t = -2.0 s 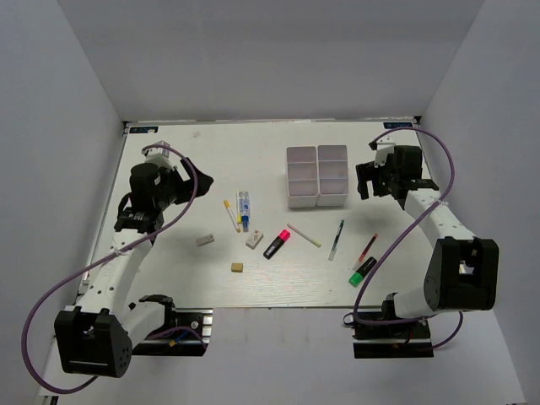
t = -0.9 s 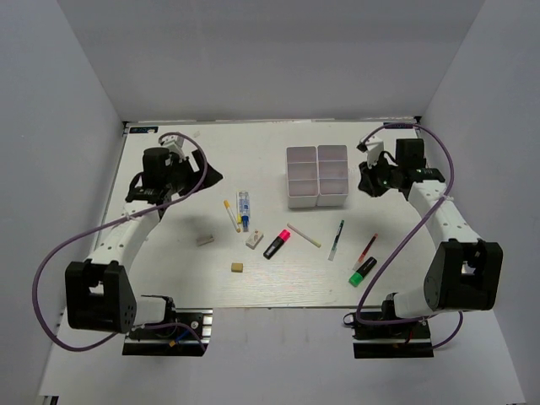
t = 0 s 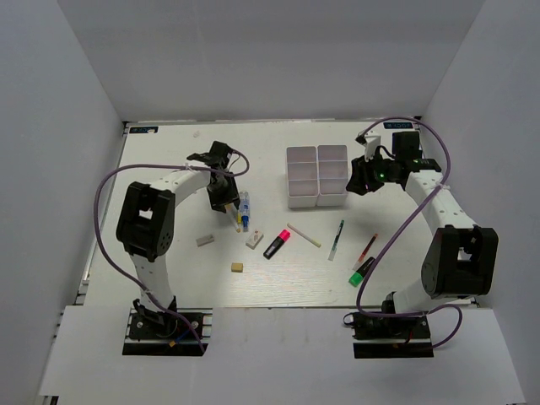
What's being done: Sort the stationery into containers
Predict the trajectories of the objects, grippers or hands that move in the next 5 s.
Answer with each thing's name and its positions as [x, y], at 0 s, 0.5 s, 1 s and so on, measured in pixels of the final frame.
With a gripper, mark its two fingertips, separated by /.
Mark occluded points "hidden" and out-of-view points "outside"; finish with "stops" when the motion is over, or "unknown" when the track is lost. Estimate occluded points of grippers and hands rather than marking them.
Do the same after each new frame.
white marker with orange-yellow cap: [232, 216] [232, 216] [232, 217] [257, 176] [288, 139] [302, 138] [304, 148] [307, 159] stops
robot's left gripper: [225, 211]/[236, 208] [225, 212]/[234, 209] [228, 211]/[230, 210] [254, 169]/[256, 169] [292, 128]/[294, 128] [306, 130]/[308, 131] [298, 135]/[308, 140] [293, 134]/[313, 145] [229, 178]/[256, 178] [217, 210]/[243, 204] [215, 218]/[241, 211]
robot's right gripper: [347, 188]/[356, 183] [346, 192]/[355, 187] [345, 193]/[354, 187] [335, 201]/[347, 187] [339, 201]/[339, 201] [337, 206]/[339, 202] [334, 210]/[341, 199] [321, 221]/[326, 207] [299, 232]/[305, 222] [296, 233]/[302, 225] [298, 226]/[299, 223]

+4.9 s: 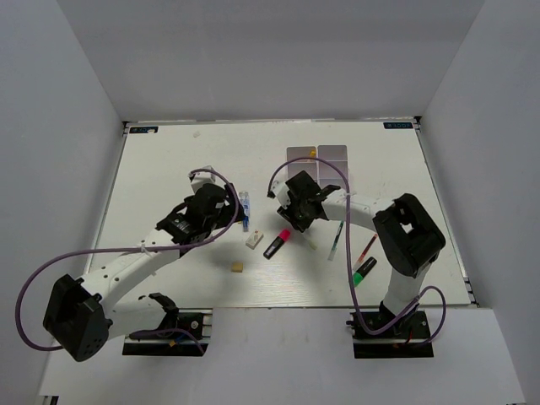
pale marker with pink and lime ends: [305, 236] [308, 235] [298, 178] [296, 156] [297, 147] [293, 153] stops
white marker with lemon-yellow cap: [239, 208] hidden hidden hidden hidden hidden hidden [239, 208] [239, 208] [239, 208] [266, 163]
clear bottle with blue cap: [245, 211] [245, 211] [245, 211] [245, 211] [245, 211] [245, 211] [245, 211] [254, 208] [277, 202] stops
robot's left gripper: [215, 215]/[241, 208] [215, 222]/[241, 215] [215, 222]/[241, 215] [214, 223]/[240, 215] [213, 224]/[239, 217] [212, 228]/[238, 221] [218, 217]/[234, 213] [229, 208]/[244, 204] [233, 205]/[244, 202] [236, 202]/[238, 202] [265, 159]/[267, 159]
robot's right gripper: [296, 227]/[300, 222] [299, 239]/[299, 239] [285, 172]/[286, 171] [286, 142]/[286, 141] [288, 136]/[288, 135] [292, 143]/[293, 139] [303, 141]/[310, 125] [329, 168]/[338, 157] [329, 175]/[336, 166] [328, 182]/[339, 168] [337, 180]/[342, 175]

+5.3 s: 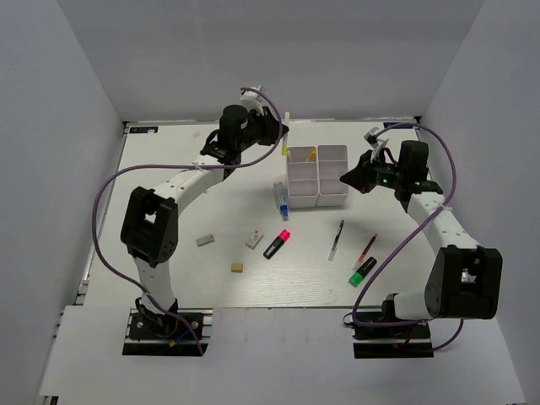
white marker with lemon-yellow cap: [285, 133] [300, 137] [304, 140] [304, 146] [306, 155] stops
robot's left gripper: [286, 128]/[287, 128] [301, 132]/[303, 132] [305, 134]/[307, 135] [299, 140]/[305, 143] [298, 142]/[310, 150] [267, 133]/[291, 144] [237, 210]/[262, 206] [230, 230]/[254, 222] [228, 233]/[252, 224] stops
robot's right gripper: [341, 177]/[341, 177] [345, 183]/[345, 183] [344, 184]/[344, 184] [343, 185]/[345, 184] [342, 190]/[346, 187] [345, 206]/[349, 201] [353, 239]/[351, 221] [350, 245]/[342, 231] [342, 249]/[332, 236] [343, 248]/[333, 239] [340, 246]/[338, 244]

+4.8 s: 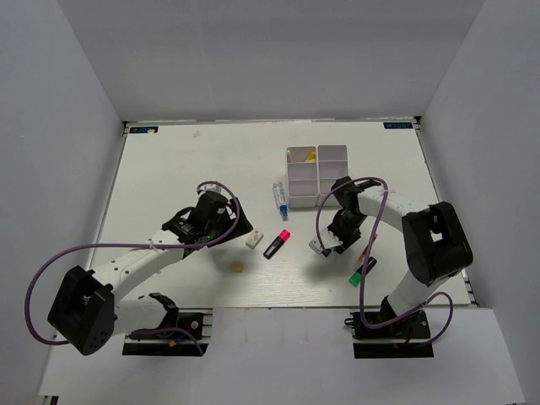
green pen with clear cap: [336, 240] [318, 226] [308, 169] [321, 132] [328, 148] [337, 156] stops
robot's left gripper: [227, 236]/[251, 227] [227, 236]/[251, 227] [229, 237]/[253, 228] [231, 238]/[254, 229] [232, 238]/[255, 229] [234, 236]/[257, 228] [239, 235]/[262, 228] stops
robot's right gripper: [342, 247]/[335, 240] [323, 238]/[323, 238] [306, 168]/[306, 168] [319, 128]/[319, 128] [324, 133]/[328, 127] [333, 141]/[333, 141] [352, 230]/[350, 216] [366, 255]/[363, 246] [367, 255]/[363, 245] [363, 263]/[358, 253] [350, 253]/[349, 252]

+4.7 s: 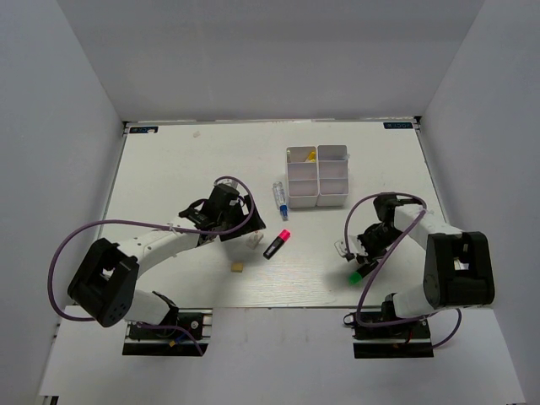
red pen with clear cap: hidden hidden [322, 152] [321, 142] [322, 139] [331, 150] [335, 156] stops
robot's left gripper: [241, 233]/[264, 226] [241, 233]/[264, 226] [241, 233]/[264, 226] [241, 234]/[264, 227] [242, 236]/[264, 228] [251, 227]/[273, 220] [261, 209]/[273, 204] [263, 193]/[279, 185] [265, 192]/[279, 185] [267, 194]/[281, 188] [262, 198]/[271, 195]
robot's right gripper: [361, 262]/[358, 258] [335, 215]/[335, 214] [316, 151]/[316, 149] [311, 134]/[311, 133] [318, 134]/[319, 132] [321, 137]/[323, 131] [348, 133]/[349, 132] [347, 164]/[350, 162] [346, 173]/[348, 171] stops

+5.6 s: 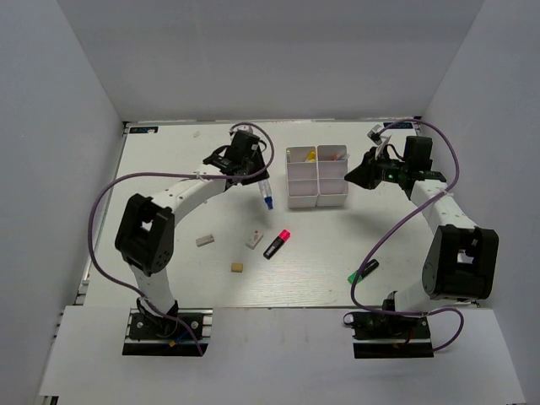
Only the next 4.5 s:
pale marker with pink and lime ends: [290, 156] hidden hidden hidden hidden hidden hidden hidden [303, 159] [303, 159]
clear bottle with blue cap: [265, 191] [286, 163] [303, 158] [303, 159] [301, 161] [304, 166] [306, 173] stops
robot's left gripper: [258, 178]/[267, 175] [280, 145]/[289, 144] [299, 140]/[307, 142] [305, 143]/[313, 148] [303, 143]/[312, 149] [304, 148]/[313, 154] [303, 151]/[316, 160] [278, 145]/[303, 154] [243, 214]/[267, 211] [239, 219]/[263, 215]
robot's right gripper: [345, 176]/[346, 175] [345, 177]/[345, 177] [344, 183]/[344, 183] [345, 185]/[345, 185] [344, 186]/[346, 184] [343, 191]/[346, 187] [343, 201]/[347, 192] [363, 258]/[358, 243] [368, 280]/[359, 263] [362, 275]/[352, 261]

